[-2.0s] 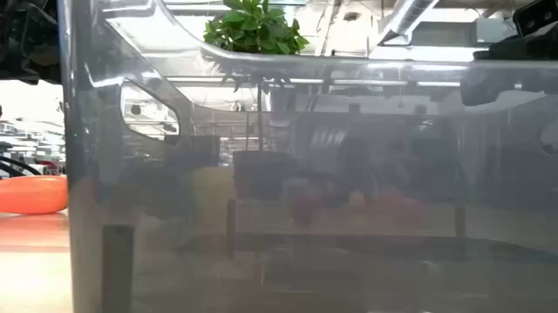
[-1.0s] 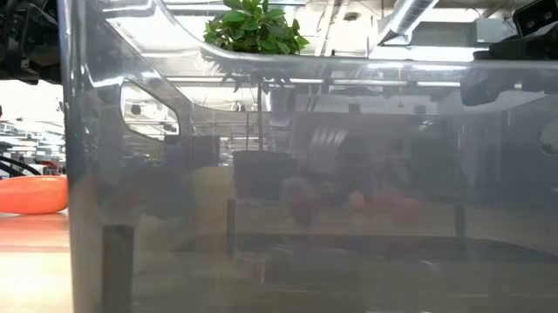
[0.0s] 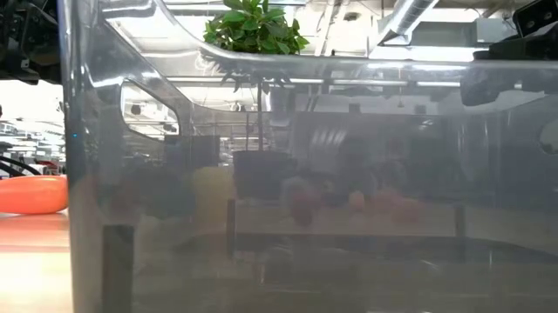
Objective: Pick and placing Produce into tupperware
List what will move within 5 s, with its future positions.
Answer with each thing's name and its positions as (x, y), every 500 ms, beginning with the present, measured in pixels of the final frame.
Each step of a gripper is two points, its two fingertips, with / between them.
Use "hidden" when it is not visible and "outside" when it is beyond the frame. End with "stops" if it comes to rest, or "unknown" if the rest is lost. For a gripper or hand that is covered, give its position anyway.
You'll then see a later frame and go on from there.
left gripper: (112, 63)/(106, 57) (137, 98)/(133, 94) (146, 103)/(141, 100) (146, 103)/(141, 100) (146, 103)/(142, 100) (149, 97)/(145, 93) (149, 91)/(144, 87) (148, 86)/(144, 83) (151, 84)/(146, 81) stops
right gripper: (473, 55)/(488, 48) (473, 55)/(488, 48) (473, 55)/(488, 48) (473, 55)/(488, 48) (473, 55)/(488, 48) (467, 40)/(483, 28) (455, 32)/(468, 17) (439, 49)/(444, 45) (386, 49)/(388, 42) (347, 85)/(352, 78) (324, 148)/(333, 146)

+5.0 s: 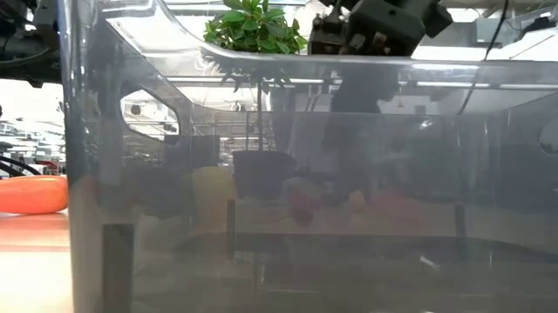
translucent gray plastic bin: (321, 177) (321, 177) (328, 132) (321, 147) (315, 161) (312, 167) stops
right gripper: (324, 148)/(333, 146) (303, 184)/(314, 181) (312, 193)/(337, 195) (303, 192)/(336, 195) (295, 190)/(335, 196) (290, 192)/(332, 198) (290, 197)/(331, 201) (295, 201)/(329, 201) (305, 210)/(323, 201) (304, 214)/(319, 202) (302, 217)/(315, 204)

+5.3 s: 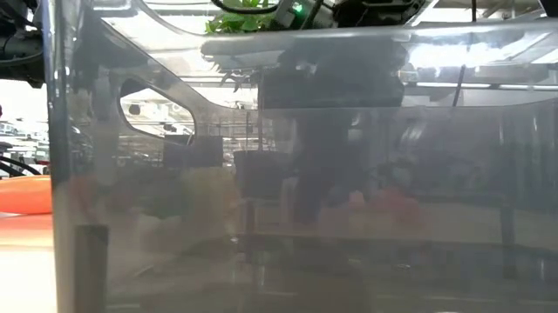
dark red toy fruit: (302, 209) (307, 122) (312, 35) (362, 130) (460, 250) (556, 261) stops
left gripper: (153, 83)/(148, 81) (153, 83)/(148, 81) (153, 83)/(148, 81) (153, 86)/(149, 83) (154, 88)/(150, 84) (154, 87)/(149, 83) (153, 86)/(149, 82) (162, 90)/(162, 82) (176, 98)/(184, 82) (190, 106)/(206, 82) (191, 117)/(210, 84)
right gripper: (302, 219)/(312, 205) (310, 128)/(308, 114) (318, 37)/(304, 22) (354, 53)/(308, 41) (385, 83)/(312, 74) (367, 38)/(331, 28) (371, 20)/(329, 10) (390, 29)/(346, 18) (408, 37)/(390, 23) (427, 45)/(434, 28) (445, 30)/(446, 16)

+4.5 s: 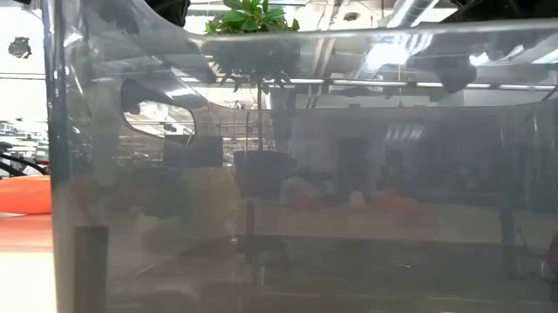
yellow toy pineapple: (197, 197) (197, 197) (197, 197) (197, 197) (197, 197) (197, 197) (197, 197) (197, 196) (199, 188) (209, 146) (235, 55)
left gripper: (190, 106)/(206, 82) (191, 117)/(210, 84) (193, 129)/(214, 87) (183, 158)/(217, 133) (174, 185)/(216, 164) (175, 202)/(219, 178) (191, 205)/(224, 182) (210, 201)/(221, 181) (213, 195)/(220, 176) (217, 156)/(222, 133) (231, 75)/(236, 50)
right gripper: (427, 45)/(434, 28) (445, 30)/(446, 16) (462, 16)/(459, 4) (443, 45)/(440, 36) (433, 59)/(431, 50) stops

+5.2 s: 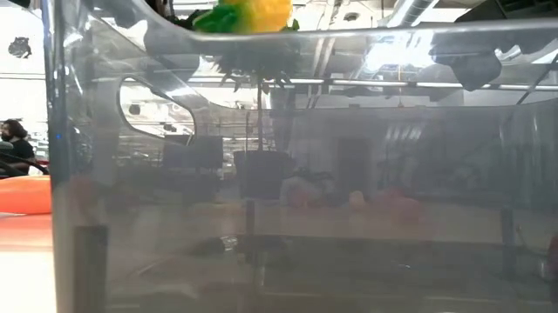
yellow toy pineapple: (248, 12) (225, 0) hidden (302, 21) (320, 174) (476, 199) (512, 200) stops
left gripper: (239, 37)/(244, 12) (237, 3)/(218, 0) (279, 0)/(248, 0) (299, 45)/(273, 4) (314, 99)/(298, 4) (274, 41)/(258, 16) (218, 29)/(203, 20) (159, 32)/(145, 22) (127, 42)/(131, 15) (120, 48)/(139, 11) (119, 49)/(141, 12)
right gripper: (433, 59)/(431, 50) (433, 59)/(431, 50) (433, 59)/(431, 50) (430, 62)/(428, 55) (429, 65)/(427, 59) (418, 70)/(417, 64) (407, 73)/(408, 66) (398, 76)/(400, 67) (411, 117)/(400, 106) (427, 173)/(404, 162) (424, 203)/(402, 191)

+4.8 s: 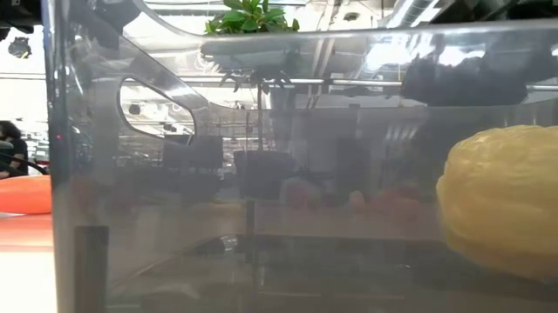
pink textured toy fruit: (404, 211) (404, 211) (399, 204) (392, 192) (350, 88) (332, 10) (333, 7) (320, 83) (308, 158) (297, 219) (297, 219)
left gripper: (119, 49)/(140, 12) (119, 49)/(141, 12) (118, 49)/(142, 13) (118, 49)/(143, 16) (118, 49)/(143, 16) (118, 49)/(143, 16) (118, 49)/(143, 16) (117, 49)/(143, 18) (117, 50)/(142, 19) (117, 51)/(142, 22) (116, 51)/(142, 25)
right gripper: (427, 198)/(403, 186) (420, 209)/(402, 198) (411, 208)/(396, 196) (401, 198)/(387, 184) (359, 92)/(345, 78) (350, 14)/(335, 0) (363, 17)/(321, 9) (361, 38)/(314, 27) (360, 58)/(307, 45) (362, 70)/(307, 56) (379, 51)/(331, 38)

